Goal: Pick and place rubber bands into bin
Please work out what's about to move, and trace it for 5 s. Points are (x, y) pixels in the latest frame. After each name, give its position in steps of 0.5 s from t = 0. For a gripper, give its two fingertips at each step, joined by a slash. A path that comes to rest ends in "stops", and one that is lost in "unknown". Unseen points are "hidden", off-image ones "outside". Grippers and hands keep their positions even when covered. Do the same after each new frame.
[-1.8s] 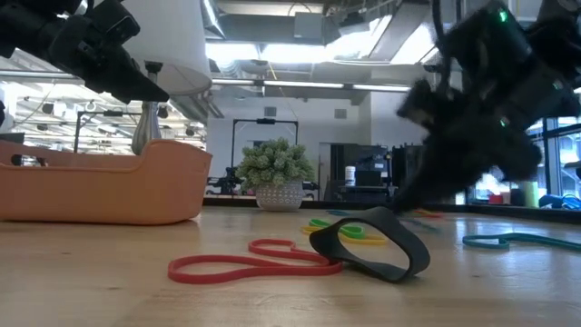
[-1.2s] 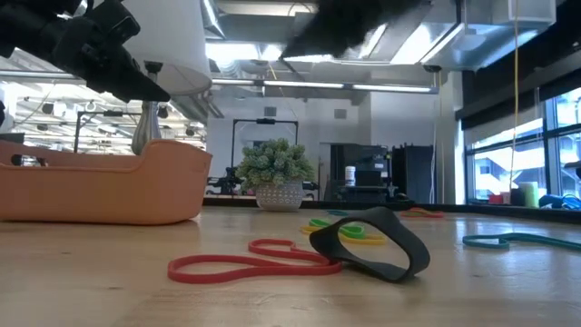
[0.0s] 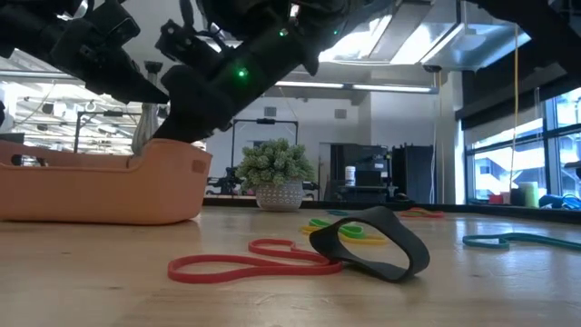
robot's left gripper: (167, 100)/(167, 100) (167, 100)/(167, 100) (168, 99)/(168, 99) (171, 93)/(171, 93) (171, 94)/(171, 94) (179, 79)/(179, 79) (87, 56)/(86, 55) outside outside outside outside
robot's right gripper: (147, 151)/(148, 151) (169, 109)/(174, 110) (273, 122)/(273, 122) (390, 153)/(390, 154) (416, 157)/(416, 158) (415, 155)/(414, 156) stops

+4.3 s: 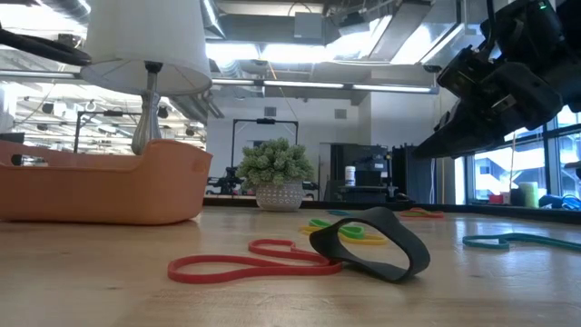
purple rubber band: hidden hidden hidden (89, 118) (87, 156) hidden hidden hidden hidden hidden hidden
robot's left gripper: outside outside (39, 20)/(39, 19) (90, 91)/(90, 91) (87, 169)/(87, 169) (74, 182)/(74, 181) (121, 113)/(122, 112) (198, 71)/(198, 71) (241, 91)/(241, 91) (252, 117)/(252, 117) (258, 119)/(258, 119)
robot's right gripper: (413, 154)/(413, 155) (413, 154)/(412, 154) (413, 154)/(412, 155) (413, 154)/(412, 155) (413, 154)/(412, 155) (413, 154)/(412, 155) (413, 154)/(412, 155) (413, 154)/(412, 155) (398, 122)/(398, 122) (501, 143)/(501, 143) outside

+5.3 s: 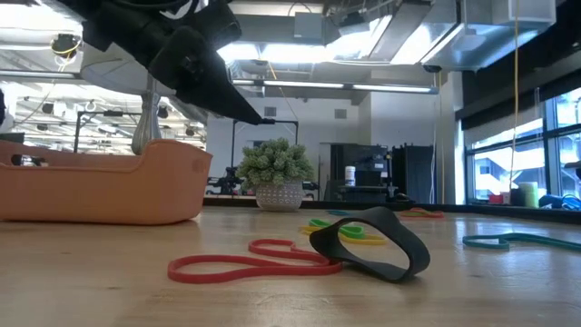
yellow rubber band: hidden hidden hidden hidden hidden (432, 153) (368, 137) (261, 111) (175, 91) hidden hidden
robot's left gripper: (260, 122)/(260, 122) (260, 122)/(260, 122) (260, 122)/(260, 122) (260, 122)/(260, 122) (260, 122)/(260, 122) (240, 132)/(240, 132) (188, 111)/(187, 111) (159, 97)/(159, 97) (148, 92)/(148, 92) (148, 92)/(148, 92) (138, 111)/(138, 111)
robot's right gripper: outside outside outside outside outside (490, 97)/(490, 97) (325, 83)/(325, 83) outside (174, 79)/(174, 79) (170, 138)/(175, 141) (202, 113)/(206, 117)

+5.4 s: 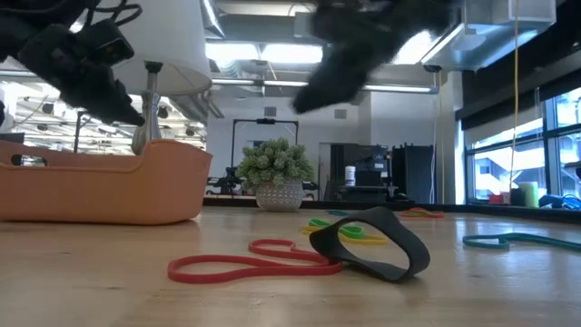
robot's left gripper: (142, 123)/(142, 123) (178, 95)/(178, 95) (138, 101)/(137, 100) outside outside outside (87, 43)/(86, 43) (122, 119)/(122, 119) (83, 204)/(82, 204) (113, 168)/(108, 169) (234, 116)/(234, 115)
robot's right gripper: (292, 107)/(294, 113) (407, 151)/(407, 156) (430, 164)/(428, 169) (428, 160)/(426, 166) (426, 158)/(424, 163) stops

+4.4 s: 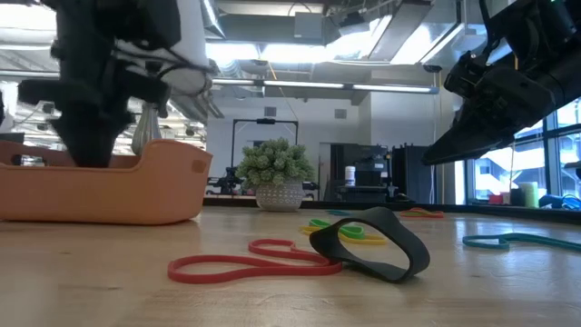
blue-green rubber band: (339, 213) (339, 213) (339, 213) (339, 213) (339, 213) (339, 210) (342, 202) (344, 194) (297, 138) (239, 98) (205, 103)
robot's left gripper: (101, 182)/(96, 183) (214, 126)/(214, 125) (246, 122)/(246, 122) (199, 94)/(199, 94) (191, 75)/(191, 74) (201, 85)/(201, 85) (193, 97)/(193, 97) (192, 100)/(191, 100) (194, 103)/(193, 102) (203, 107)/(203, 107) (204, 108)/(204, 108)
robot's right gripper: (424, 158)/(422, 162) (424, 157)/(422, 163) (421, 153)/(420, 160) (373, 132)/(379, 137) (339, 184)/(347, 184) (335, 222)/(342, 220) (345, 219)/(345, 219) (337, 176)/(337, 176) (282, 99)/(282, 99) (231, 32)/(231, 33) (169, 75)/(169, 75)

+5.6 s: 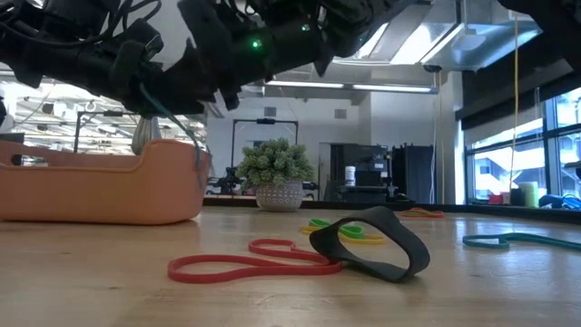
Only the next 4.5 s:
blue-green rubber band: (179, 130) (181, 124) (189, 129) (177, 137) (166, 146) (154, 154) hidden hidden hidden hidden
robot's left gripper: (203, 109)/(203, 108) (203, 108)/(203, 108) (204, 107)/(204, 107) (204, 107)/(204, 107) (204, 107)/(204, 107) (204, 107)/(204, 107) (204, 107)/(204, 107) (204, 107)/(204, 106) (209, 88)/(209, 88) (268, 69)/(268, 69)
robot's right gripper: (148, 88)/(148, 89) (139, 68)/(139, 68) (167, 80)/(167, 80) (169, 41)/(169, 41) (174, 96)/(175, 96) (153, 137)/(154, 137) (156, 136)/(163, 138) (217, 93)/(219, 97) (375, 119)/(375, 120) (434, 159)/(434, 159)

